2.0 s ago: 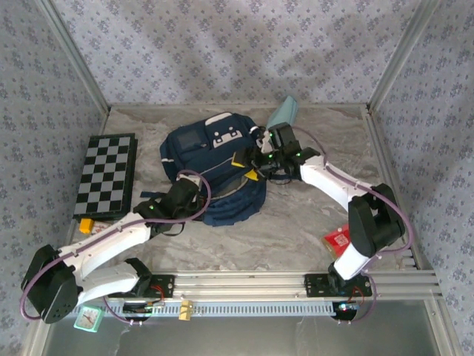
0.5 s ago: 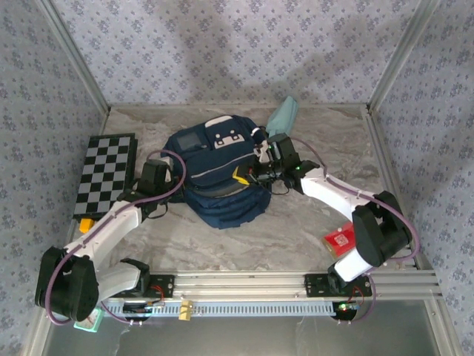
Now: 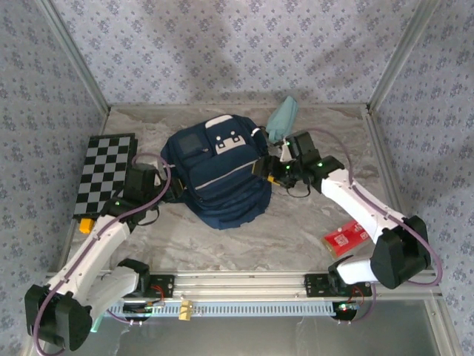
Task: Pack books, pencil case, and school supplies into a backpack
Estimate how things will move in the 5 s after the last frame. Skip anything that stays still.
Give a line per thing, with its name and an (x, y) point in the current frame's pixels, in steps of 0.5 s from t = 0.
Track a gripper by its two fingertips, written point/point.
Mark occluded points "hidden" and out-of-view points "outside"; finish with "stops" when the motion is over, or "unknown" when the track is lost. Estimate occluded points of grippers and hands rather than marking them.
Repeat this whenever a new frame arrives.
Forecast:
light teal pencil case: (282, 119) (282, 119) (282, 120) (285, 127) (292, 137) (301, 158) (302, 160) (302, 161) (303, 162) (303, 163) (296, 166)
left gripper: (182, 185)/(184, 191) (208, 191)/(209, 197) (214, 189)/(214, 195) (221, 187)/(221, 193) (230, 186)/(229, 192) (253, 191)/(250, 196) (254, 188)/(249, 195) (256, 191)/(250, 200) (253, 190)/(248, 196) (250, 188)/(246, 193) (252, 177)/(248, 181)
right gripper: (253, 171)/(268, 179) (270, 144)/(270, 151) (274, 129)/(274, 135) (281, 130)/(281, 136) (293, 143)/(291, 148) (304, 168)/(302, 174) (306, 172)/(304, 177) (306, 173)/(304, 178) (306, 174)/(305, 179) (308, 174)/(306, 180) (302, 178)/(301, 183)

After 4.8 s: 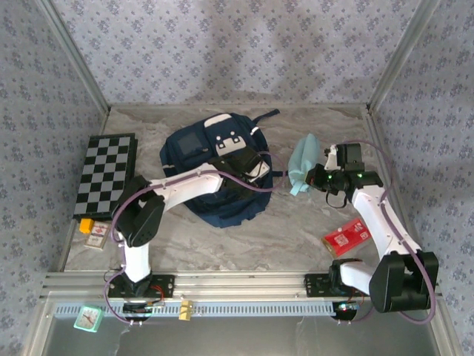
light teal pencil case: (304, 163) (284, 171) (247, 165) (232, 160) (236, 159) hidden hidden hidden hidden hidden hidden
left gripper: (250, 188)/(247, 193) (253, 159)/(250, 164) (250, 158)/(247, 162) (244, 154)/(241, 159) (242, 157)/(239, 162) (219, 167)/(220, 174) (200, 177)/(199, 184) (196, 181)/(193, 188) (197, 179)/(194, 186) (195, 180)/(192, 186) (200, 178)/(198, 184)
right gripper: (308, 175)/(307, 180) (294, 183)/(293, 188) (253, 175)/(253, 180) (234, 172)/(235, 177) (252, 171)/(253, 177) (262, 184)/(261, 190) (253, 192)/(252, 199) (244, 191)/(243, 198) (234, 182)/(247, 190) (236, 175)/(241, 180) (237, 171)/(241, 176)

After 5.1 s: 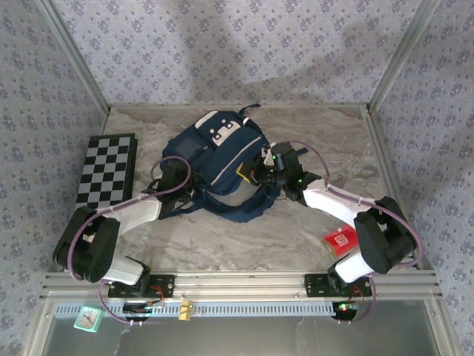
navy blue backpack: (221, 165) (225, 164) (231, 164) (234, 164) (235, 164) (236, 163) (236, 163) (237, 163) (235, 164) (236, 165) (239, 165)
left gripper: (201, 178)/(199, 183) (204, 176)/(202, 181) (212, 179)/(209, 185) (220, 183)/(218, 188) (224, 183)/(221, 188) (225, 182)/(223, 187) (226, 181)/(224, 186) (224, 178)/(222, 184) (217, 177)/(215, 182) (208, 167)/(205, 172) (205, 160)/(201, 168)
right gripper: (237, 171)/(241, 175) (248, 172)/(251, 176) (267, 161)/(268, 167) (248, 193)/(249, 200) (234, 202)/(237, 210) (227, 202)/(230, 210) (228, 201)/(231, 207) (236, 201)/(239, 207) (256, 205)/(258, 211) (250, 209)/(253, 214) (228, 203)/(230, 209)

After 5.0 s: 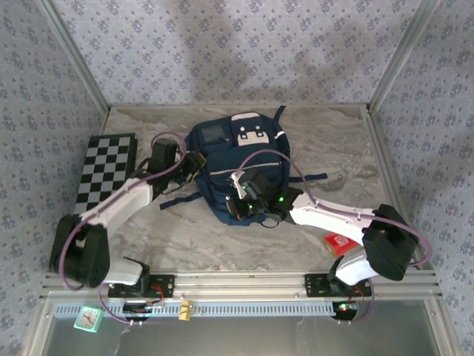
navy blue backpack: (239, 165) (238, 165) (238, 165) (236, 166) (233, 167) (232, 165) (233, 165) (233, 165) (232, 165) (228, 170) (227, 171)
left gripper: (205, 160)/(201, 168) (217, 186)/(210, 199) (219, 190)/(214, 198) (213, 188)/(210, 194) (197, 177)/(194, 182) (189, 158)/(184, 165) (211, 185)/(201, 201) (222, 184)/(217, 194) (219, 183)/(215, 190) (205, 186)/(201, 192) (200, 186)/(195, 192)
right gripper: (228, 203)/(230, 209) (229, 203)/(231, 209) (229, 203)/(232, 209) (240, 204)/(242, 210) (257, 196)/(259, 202) (231, 197)/(233, 203) (229, 200)/(231, 205) (228, 200)/(230, 205) (234, 200)/(236, 206) (252, 189)/(253, 195) (256, 184)/(258, 191)

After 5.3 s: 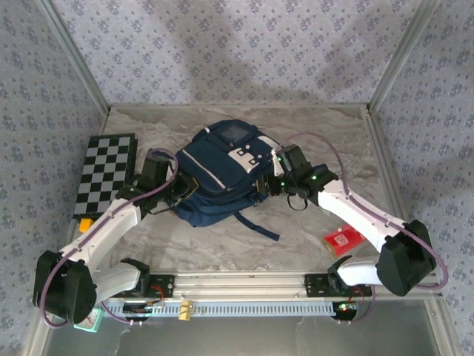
navy blue backpack: (226, 172) (226, 172) (226, 172) (231, 170) (235, 170) stops
left gripper: (199, 185)/(193, 191) (197, 190)/(191, 196) (202, 189)/(196, 196) (208, 181)/(204, 188) (221, 186)/(219, 193) (236, 194)/(237, 201) (243, 192)/(242, 201) (238, 191)/(237, 199) (234, 189)/(233, 196) (230, 188)/(229, 194) (228, 188)/(226, 195)
right gripper: (257, 183)/(258, 190) (238, 166)/(239, 173) (230, 161)/(231, 169) (238, 160)/(239, 167) (242, 163)/(243, 169) stops

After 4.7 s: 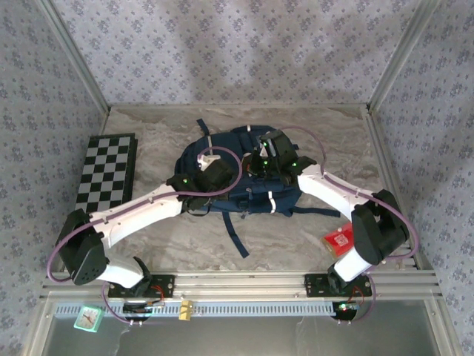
navy blue backpack: (238, 171) (238, 171) (238, 171) (227, 171) (226, 171) (226, 171) (231, 171) (236, 172) (240, 172) stops
left gripper: (230, 188)/(228, 194) (227, 188)/(225, 195) (218, 190)/(217, 197) (248, 195)/(245, 202) (248, 195)/(245, 202) (244, 198)/(241, 204) (237, 199)/(235, 204) (231, 199)/(229, 205) (226, 200)/(224, 205) (247, 204)/(244, 210) (230, 202)/(222, 218)
right gripper: (243, 164)/(245, 169) (242, 164)/(244, 169) (241, 161)/(244, 167) (250, 142)/(254, 149) (250, 166)/(254, 180) (247, 173)/(250, 179) (254, 176)/(257, 181) (261, 179)/(264, 184) (267, 180)/(271, 185) (283, 162)/(287, 167) (286, 158)/(290, 162)

